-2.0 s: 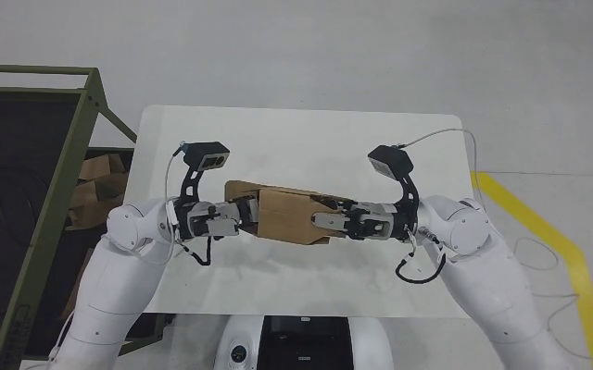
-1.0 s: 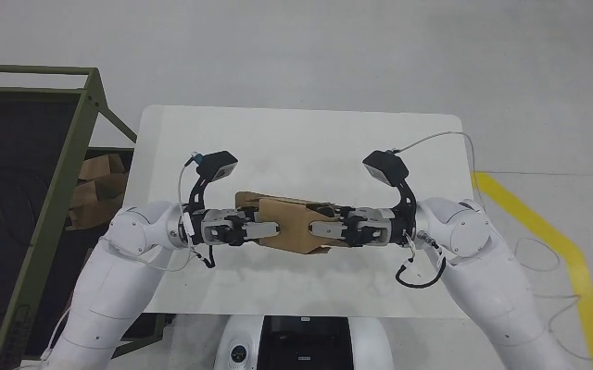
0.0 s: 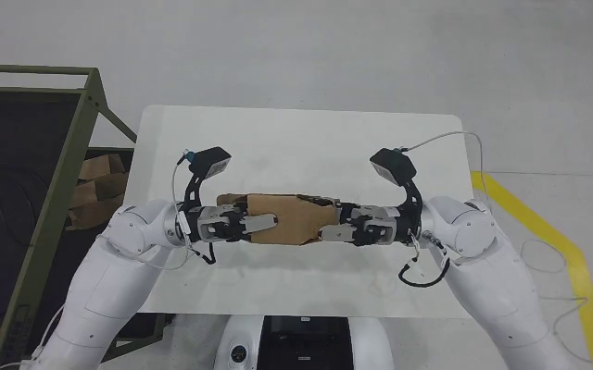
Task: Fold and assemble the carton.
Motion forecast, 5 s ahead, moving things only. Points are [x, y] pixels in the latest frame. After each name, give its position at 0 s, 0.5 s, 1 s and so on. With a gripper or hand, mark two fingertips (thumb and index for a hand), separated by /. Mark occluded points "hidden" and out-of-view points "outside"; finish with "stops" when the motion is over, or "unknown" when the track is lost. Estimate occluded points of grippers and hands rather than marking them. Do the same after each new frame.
brown cardboard carton: [281, 218] [270, 200] [268, 199] [270, 202] [272, 202] [273, 202] [273, 203] stops
robot's left gripper: [279, 219]/[279, 219] [261, 201]/[260, 202] [259, 201]/[259, 201] [262, 204]/[261, 204] [265, 206]/[264, 206] [269, 210]/[269, 211] [270, 212]/[269, 212] [268, 211]/[268, 211] [265, 209]/[264, 209] [270, 210]/[270, 210] [273, 208]/[273, 209]
robot's right gripper: [321, 235]/[308, 215] [367, 232]/[344, 190] [333, 228]/[328, 199] [320, 212]/[320, 212] [320, 211]/[320, 210] [320, 208]/[320, 208] [320, 207]/[320, 207] [321, 213]/[320, 207] [345, 208]/[341, 189] [359, 229]/[339, 190] [376, 246]/[329, 198]

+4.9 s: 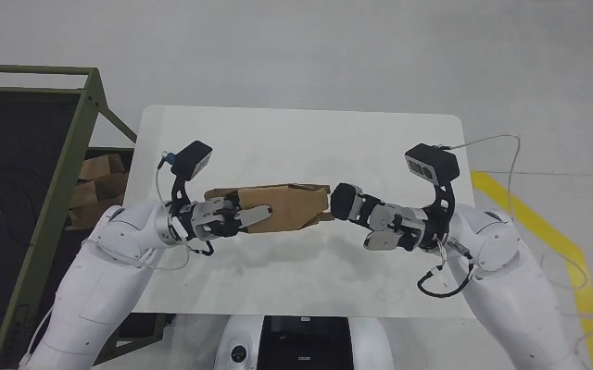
brown cardboard carton: [271, 207] [271, 206] [272, 205] [273, 206] [273, 208] [273, 209] [273, 198] [273, 196] [273, 198] [272, 204] [271, 207]
robot's left gripper: [273, 209]/[273, 209] [273, 208]/[273, 208] [273, 205]/[273, 205] [279, 206]/[278, 206] [280, 209]/[280, 210] [280, 210]/[280, 210] [273, 195]/[273, 195] [275, 191]/[274, 191] [276, 190]/[275, 190] [276, 197]/[276, 197] [276, 198]/[276, 198]
robot's right gripper: [371, 245]/[329, 198] [365, 242]/[323, 198] [384, 260]/[320, 206] [355, 287]/[295, 222] [297, 268]/[281, 200] [294, 264]/[283, 198] [341, 261]/[317, 188] [346, 239]/[343, 177] [338, 246]/[344, 176] [320, 254]/[345, 175] [311, 249]/[342, 171]

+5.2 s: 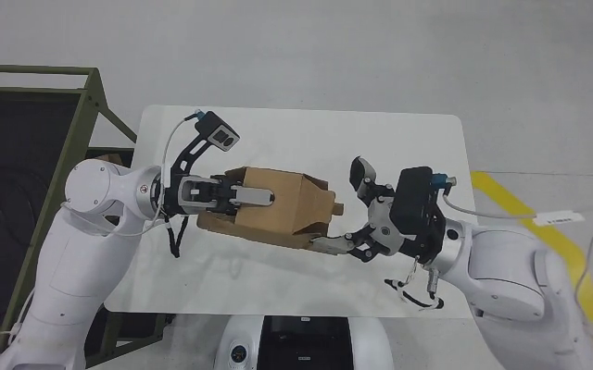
brown cardboard carton: [271, 208] [272, 210] [272, 209] [273, 211] [274, 213] [273, 217] [271, 221] [271, 220] [270, 216] [265, 215] [266, 220]
robot's left gripper: [276, 199]/[276, 199] [278, 201]/[278, 200] [276, 200]/[276, 200] [278, 202]/[277, 202] [279, 205]/[279, 205] [278, 207]/[278, 207] [278, 207]/[277, 207] [277, 207]/[277, 207] [274, 206]/[274, 206] [269, 203]/[269, 203] [264, 204]/[263, 204]
robot's right gripper: [311, 248]/[342, 168] [303, 253]/[330, 176] [301, 238]/[315, 194] [304, 236]/[321, 190] [298, 238]/[322, 181] [289, 234]/[314, 177] [278, 245]/[304, 181] [276, 243]/[301, 180] [296, 233]/[325, 171] [329, 209]/[357, 159] [342, 203]/[376, 144]

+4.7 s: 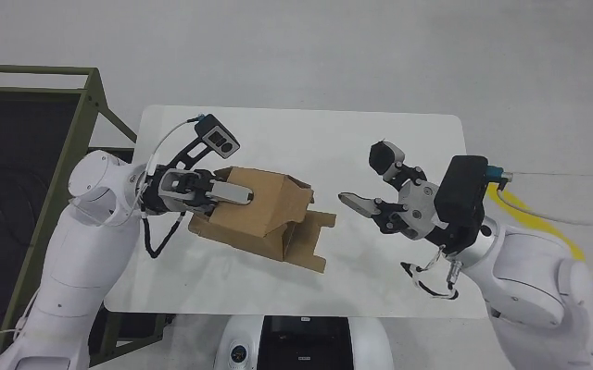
brown cardboard carton: [262, 215] [269, 223] [273, 223] [277, 223] [281, 223] [282, 225] [282, 219] [282, 217] [280, 218] [281, 211] [284, 205]
robot's left gripper: [255, 199]/[255, 198] [269, 205]/[269, 205] [277, 210]/[276, 210] [278, 215]/[277, 215] [277, 217]/[277, 216] [278, 220]/[278, 220] [279, 220]/[279, 219] [277, 217]/[277, 217] [277, 216]/[276, 216] [277, 203]/[276, 203] [290, 202]/[290, 202]
robot's right gripper: [338, 202]/[370, 149] [334, 216]/[368, 150] [315, 225]/[346, 156] [301, 229]/[332, 161] [292, 229]/[322, 166] [287, 214]/[311, 169] [289, 205]/[305, 175] [288, 199]/[301, 175] [284, 210]/[307, 166] [317, 213]/[362, 144] [386, 189]/[432, 126]

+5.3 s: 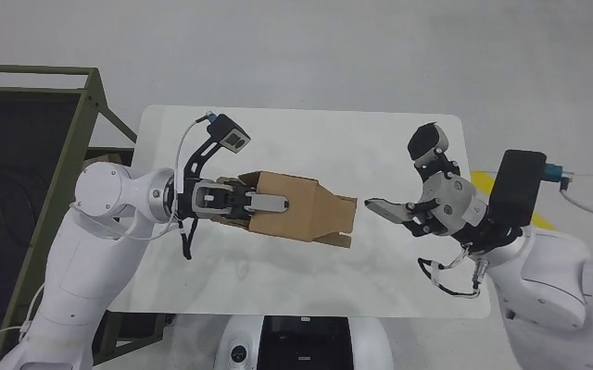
robot's right gripper: [365, 208]/[408, 131] [335, 218]/[379, 135] [334, 231]/[371, 161] [341, 235]/[370, 164] [333, 235]/[360, 176] [338, 227]/[361, 173] [339, 222]/[363, 173] [333, 222]/[359, 183] [322, 223]/[347, 189] [313, 217]/[335, 188] [313, 209]/[327, 192]

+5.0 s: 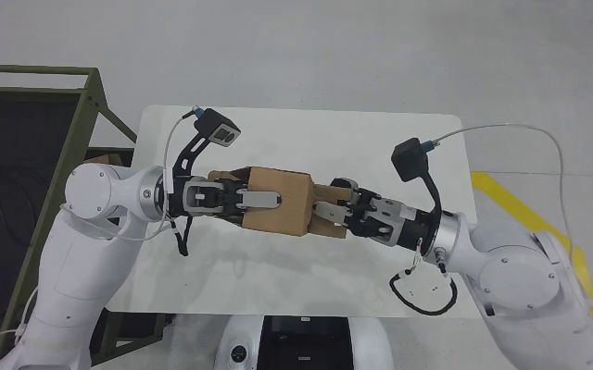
robot's left gripper: [283, 201]/[282, 201] [282, 201]/[282, 201] [286, 207]/[286, 207] [289, 214]/[289, 214] [290, 214]/[290, 214] [289, 210]/[289, 210] [288, 209]/[288, 209] [283, 203]/[283, 203] [284, 201]/[284, 201] [286, 201]/[286, 201] [290, 198]/[290, 198]
robot's right gripper: [313, 209]/[327, 192] [316, 217]/[324, 202] [315, 222]/[318, 211] [306, 229]/[309, 218] [299, 227]/[302, 216] [289, 224]/[293, 213] [288, 223]/[291, 212] [309, 215]/[311, 205] [332, 223]/[333, 211] [323, 223]/[325, 210] [364, 200]/[368, 181]

